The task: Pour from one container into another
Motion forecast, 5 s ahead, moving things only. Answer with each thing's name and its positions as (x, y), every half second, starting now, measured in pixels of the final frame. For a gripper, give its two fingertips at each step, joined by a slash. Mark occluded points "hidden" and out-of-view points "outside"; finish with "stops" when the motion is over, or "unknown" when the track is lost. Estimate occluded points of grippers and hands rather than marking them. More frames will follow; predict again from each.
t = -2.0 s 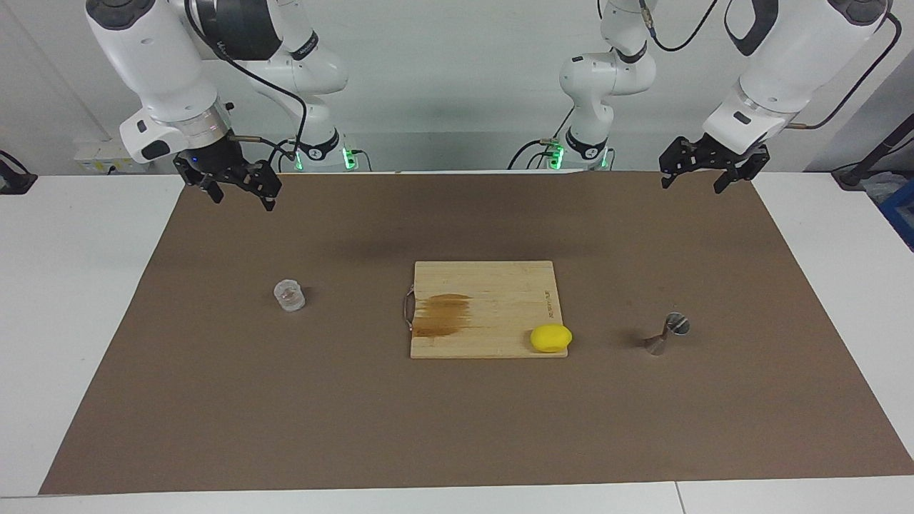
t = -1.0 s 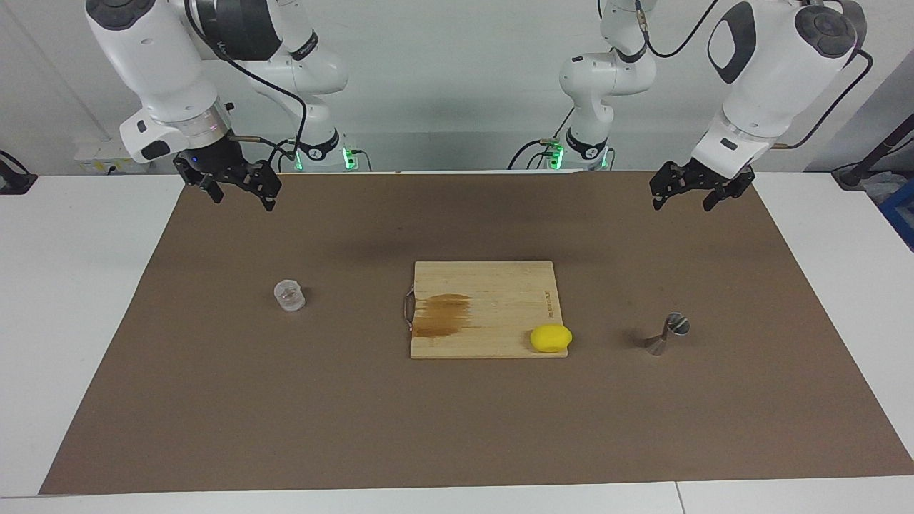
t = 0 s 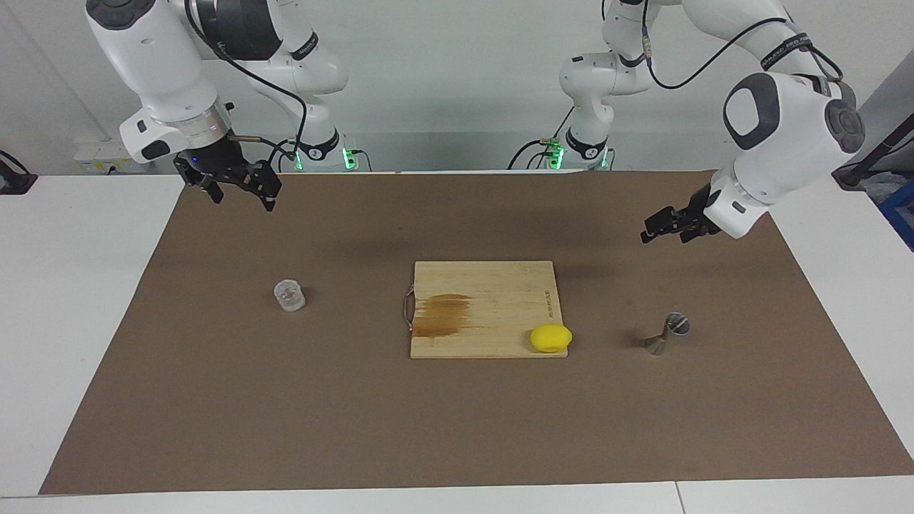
metal jigger: (668, 334) (668, 334) (668, 334) (668, 334) (668, 334) (668, 334) (667, 334) (665, 333) (661, 332) (632, 329) (579, 315)
robot's left gripper: (647, 238)/(683, 238) (679, 264)/(690, 246) (706, 294)/(689, 260) (711, 316)/(683, 280) (704, 324)/(674, 289) (692, 334)/(664, 299) (690, 338)/(661, 302) (690, 338)/(660, 303) (681, 333)/(665, 314) (652, 331)/(637, 310) (567, 307)/(559, 284)

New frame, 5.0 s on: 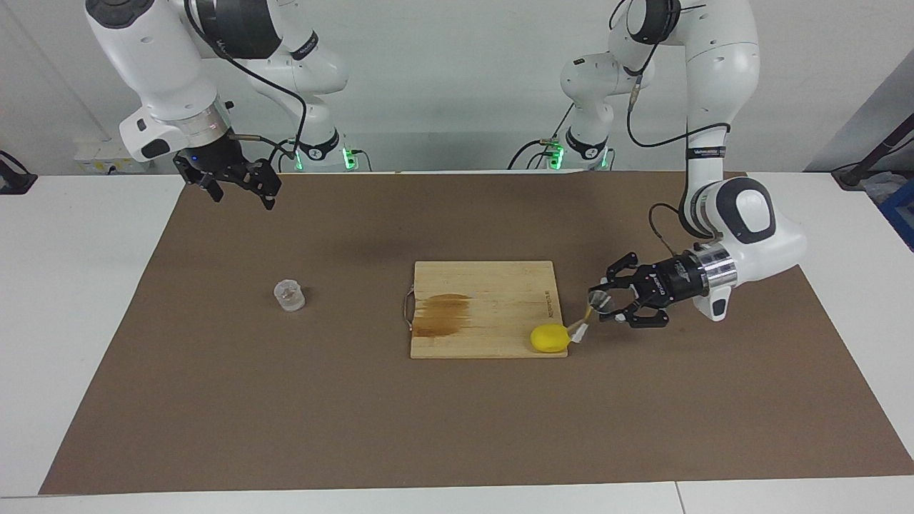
metal jigger: (588, 317) (500, 304) (446, 302) (448, 304) stops
robot's left gripper: (576, 309)/(567, 286) (487, 304)/(481, 281) (444, 303)/(438, 282) (453, 310)/(446, 289) (456, 313)/(449, 292) (465, 316)/(452, 277) (496, 278)/(490, 242) (561, 278)/(564, 249) (629, 283)/(649, 261) (662, 229)/(706, 225) (667, 194)/(716, 195)
robot's right gripper: (219, 198)/(267, 206) (218, 198)/(265, 206) (218, 198)/(265, 206) (218, 198)/(265, 206) (218, 197)/(263, 209) (221, 206)/(255, 228) (228, 233)/(244, 265) (236, 273)/(240, 307) (259, 284)/(262, 318) (274, 286)/(274, 320) (281, 284)/(282, 317)

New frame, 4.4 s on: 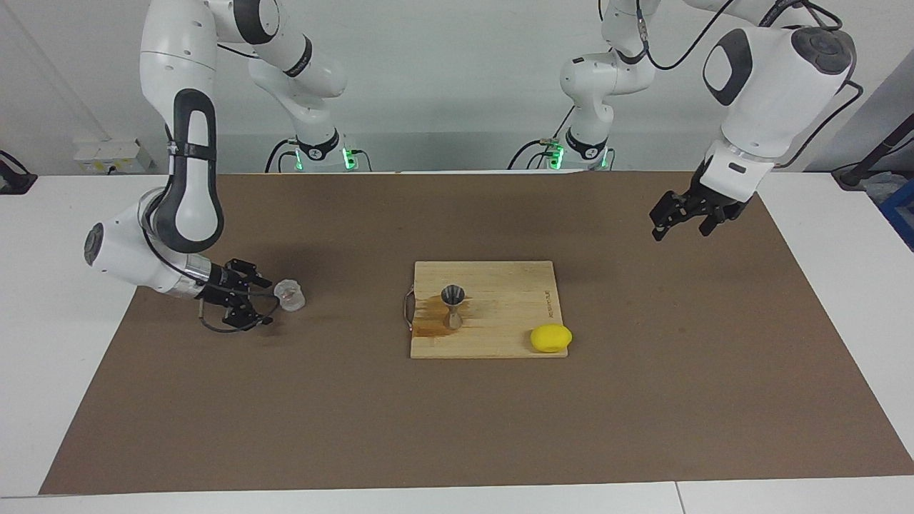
small clear glass: (290, 296) (290, 296) (290, 297) (289, 297) (294, 294) (307, 290) (332, 288) (369, 294) (409, 306) (425, 309) (423, 301)
robot's left gripper: (659, 239)/(702, 234) (664, 196)/(711, 197) (670, 190)/(720, 191) (667, 178)/(717, 179) (677, 177)/(726, 178) stops
robot's right gripper: (269, 287)/(270, 321) (280, 284)/(282, 317) (288, 284)/(291, 316) (293, 292)/(294, 309) (294, 289)/(293, 307) (311, 283)/(310, 303) (331, 282)/(330, 303) (373, 292)/(371, 313) (405, 305)/(404, 327) (420, 303)/(422, 324) (421, 292)/(426, 312)

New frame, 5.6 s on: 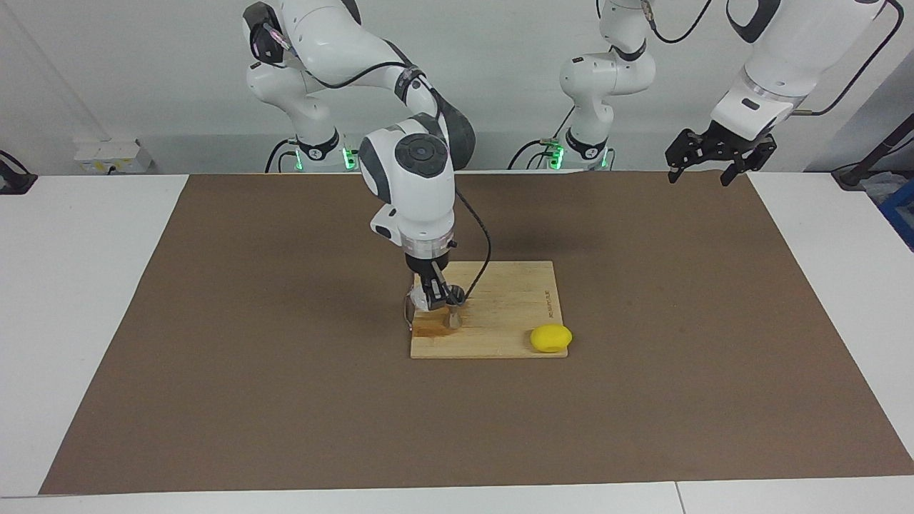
small clear glass: (423, 297) (420, 299) (420, 301) (423, 302) (425, 303) (427, 304) (428, 304) (425, 303) (413, 299) (385, 299) (348, 304)
robot's right gripper: (426, 288)/(432, 308) (422, 290)/(429, 310) (422, 295)/(430, 314) (425, 297)/(433, 315) (425, 300)/(435, 318) (428, 299)/(438, 316) (429, 298)/(438, 316) (427, 295)/(436, 313) (419, 293)/(424, 313) (376, 293)/(377, 314) (339, 301)/(336, 321)

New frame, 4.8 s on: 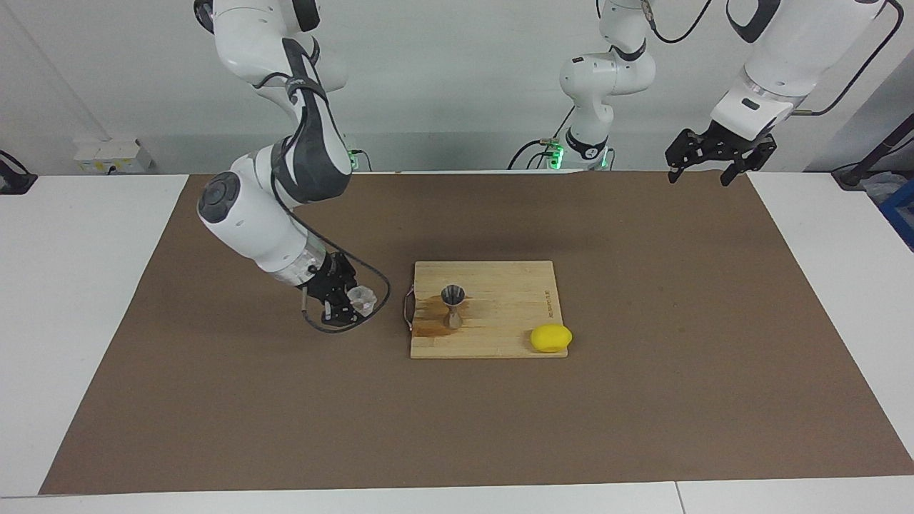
small clear glass: (360, 303) (328, 307) (293, 303) stops
robot's right gripper: (354, 302)/(352, 323) (313, 299)/(308, 319) (291, 297)/(287, 315) (295, 294)/(292, 313) (291, 285)/(284, 318) (268, 276)/(269, 307) (247, 271)/(265, 295) (254, 268)/(289, 281) (236, 235)/(278, 245) (212, 203)/(261, 211) (216, 202)/(265, 208)

